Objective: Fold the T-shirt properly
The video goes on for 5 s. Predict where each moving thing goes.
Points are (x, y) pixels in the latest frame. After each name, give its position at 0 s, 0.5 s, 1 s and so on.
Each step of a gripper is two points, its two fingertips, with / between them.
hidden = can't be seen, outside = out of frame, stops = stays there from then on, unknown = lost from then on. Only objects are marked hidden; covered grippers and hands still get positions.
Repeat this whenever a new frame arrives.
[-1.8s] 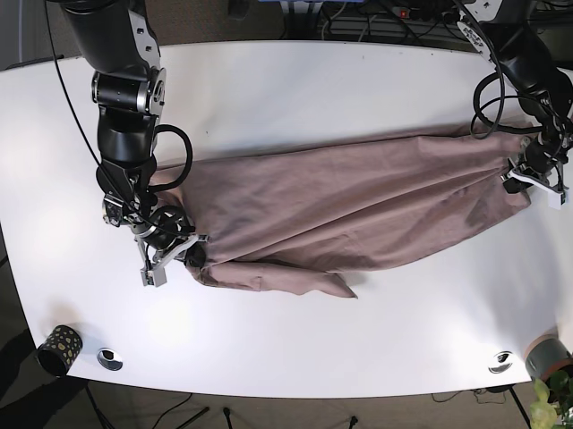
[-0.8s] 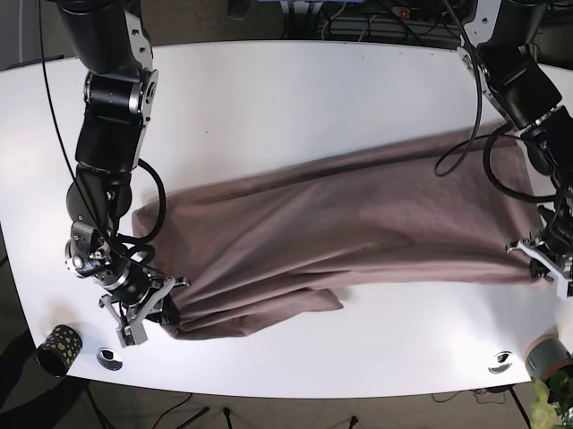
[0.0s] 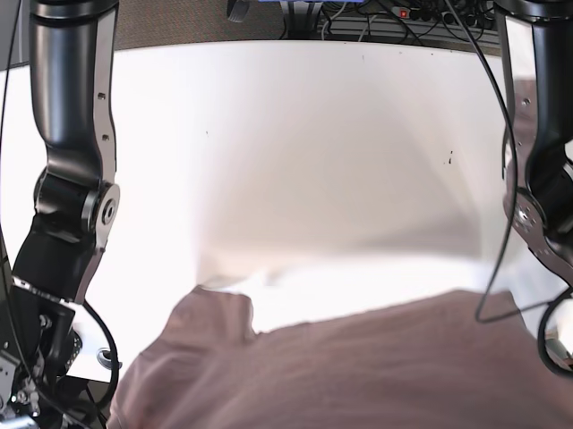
mauve T-shirt: (349, 375) (344, 335) (340, 294) (337, 254) (343, 218) (345, 179) (348, 162) (348, 153) stops
robot's left gripper: outside outside (540, 321)/(539, 321) (536, 222)/(535, 222) (537, 162)/(536, 162) (548, 121)/(547, 121) (570, 121)/(549, 117) (564, 150)/(541, 145) (546, 157)/(522, 150) (544, 159)/(520, 152) (547, 169)/(523, 163)
robot's right gripper: outside outside (143, 325)/(141, 326) (146, 222)/(144, 222) (162, 156)/(160, 157) (158, 107)/(141, 112) (165, 110)/(135, 120) (178, 120)/(142, 137) (177, 143)/(142, 151) (186, 144)/(148, 149) (197, 154)/(168, 155)

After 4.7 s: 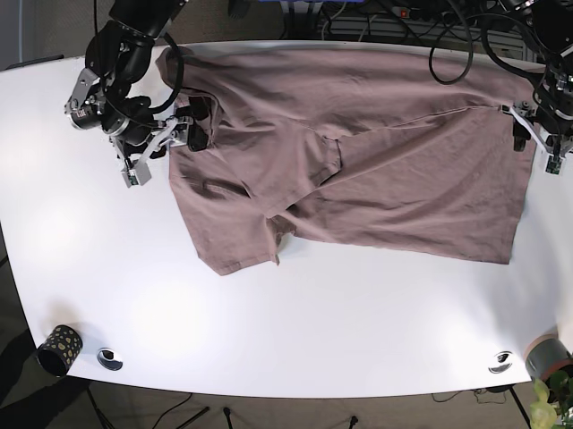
mauve T-shirt: (347, 152) (347, 151) (346, 151) (345, 150) (345, 150) (344, 151) (339, 153) (338, 220) (337, 302) (336, 384) (319, 321)
robot's left gripper: (544, 160)/(520, 153) (555, 178)/(531, 175) (571, 207)/(540, 215) (540, 210)/(511, 217) (519, 214)/(492, 214) (500, 211)/(499, 211) (516, 230)/(515, 229) (513, 284)/(512, 284) (566, 399)/(565, 399) outside (541, 331)/(540, 331)
robot's right gripper: (198, 147)/(160, 150) (187, 151)/(178, 152) (178, 151)/(177, 151) (176, 159)/(175, 159) (176, 159)/(175, 159) (175, 160)/(175, 160) (158, 183)/(157, 183) (144, 277)/(143, 278) (116, 404)/(115, 404) outside (115, 335)/(114, 336)

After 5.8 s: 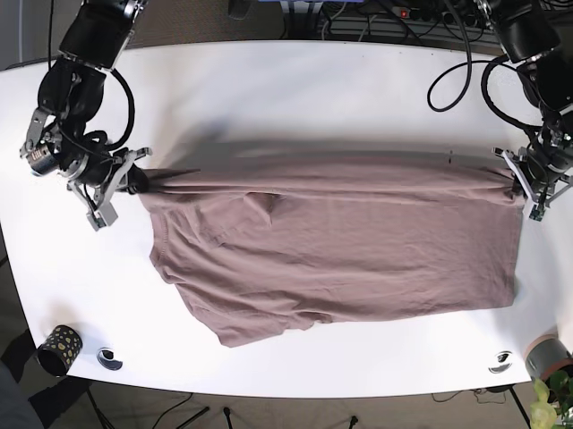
mauve T-shirt: (329, 244) (329, 224) (328, 204) (332, 202) (336, 200) (338, 198) (338, 198) (345, 193) (347, 173) (338, 160) (338, 159)
robot's left gripper: (519, 192)/(518, 192) (521, 156)/(520, 156) (532, 146)/(513, 138) (561, 145)/(539, 140) (547, 167)/(524, 160) (546, 160)/(525, 154) (538, 162)/(517, 158) (533, 148)/(529, 147) (545, 112)/(538, 110) (562, 131)/(538, 124) (559, 189)/(534, 182)
robot's right gripper: (141, 185)/(140, 186) (148, 143)/(147, 143) (140, 124)/(139, 125) (141, 123)/(102, 136) (187, 124)/(149, 138) (180, 116)/(141, 130) (181, 110)/(144, 120) (168, 113)/(166, 114) (162, 90)/(161, 90) (150, 97)/(120, 104) (155, 159)/(126, 165)

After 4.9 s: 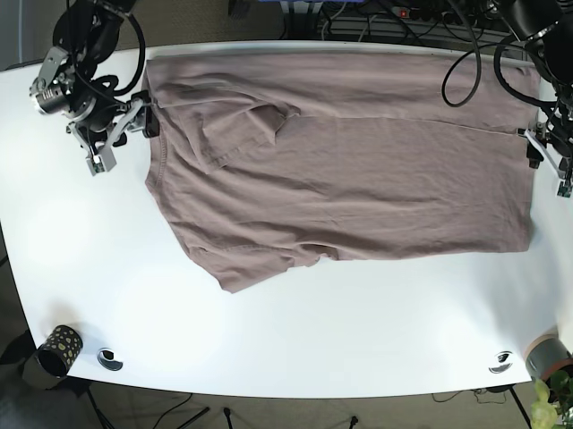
mauve T-shirt: (338, 159) (338, 159) (338, 159) (338, 159) (338, 158) (338, 158) (338, 158) (335, 164) (333, 164) (333, 155) (332, 141)
robot's left gripper: (561, 179)/(536, 172) (550, 221)/(525, 217) (554, 215)/(528, 213) (551, 209)/(526, 206) (540, 230)/(517, 231) (545, 242)/(519, 249) (534, 239)/(506, 246) (509, 252)/(509, 252) (522, 264)/(521, 264) (534, 234)/(533, 234) (530, 200)/(529, 200)
robot's right gripper: (152, 142)/(123, 148) (169, 229)/(141, 235) (195, 266)/(171, 268) (214, 255)/(190, 257) (215, 252)/(211, 252) (213, 251)/(210, 252) (212, 250)/(209, 251) (210, 258)/(206, 259) (202, 261)/(198, 263) (174, 243)/(170, 245) (178, 199)/(174, 201)

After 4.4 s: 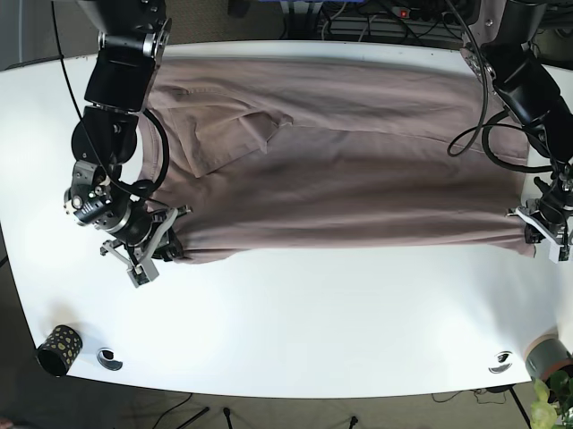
mauve T-shirt: (333, 157) (332, 143) (332, 130) (333, 123) (333, 121) (333, 121) (333, 121) (333, 121) (335, 119) stops
robot's left gripper: (533, 242)/(533, 242) (531, 207)/(530, 207) (542, 193)/(541, 193) (551, 172)/(550, 172) (550, 150)/(528, 144) (553, 164)/(530, 159) (536, 155)/(514, 148) (531, 152)/(510, 147) (531, 153)/(510, 148) (531, 153)/(510, 148) (533, 160)/(511, 155)
robot's right gripper: (176, 251)/(171, 253) (175, 204)/(171, 206) (154, 180)/(150, 181) (154, 151)/(150, 153) (167, 132)/(138, 143) (184, 176)/(150, 185) (214, 198)/(182, 202) (214, 194)/(213, 194) (197, 191)/(196, 191) (188, 145)/(187, 145) (168, 142)/(129, 149)

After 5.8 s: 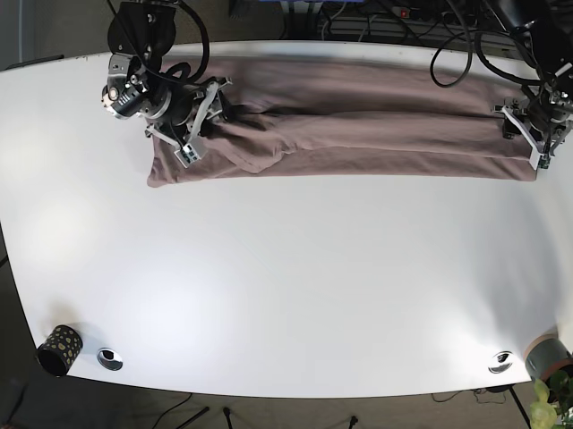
mauve T-shirt: (338, 119) (322, 175) (324, 180) (324, 180) (323, 178) (314, 176) (282, 179) stops
robot's left gripper: (530, 144)/(509, 140) (507, 186)/(486, 183) (544, 178)/(515, 182) (529, 172)/(502, 178) (491, 186)/(485, 187) (482, 195)/(478, 194) (381, 196)/(377, 193) (366, 198)/(354, 190) (325, 210)/(303, 187) (366, 221)/(342, 200) (456, 204)/(430, 191)
robot's right gripper: (226, 125)/(205, 135) (206, 187)/(186, 194) (201, 193)/(181, 201) (201, 185)/(181, 193) (201, 185)/(181, 193) (206, 183)/(186, 191) (208, 183)/(189, 190) (212, 183)/(192, 191) (215, 183)/(195, 191) (214, 188)/(193, 197) (243, 192)/(222, 203)

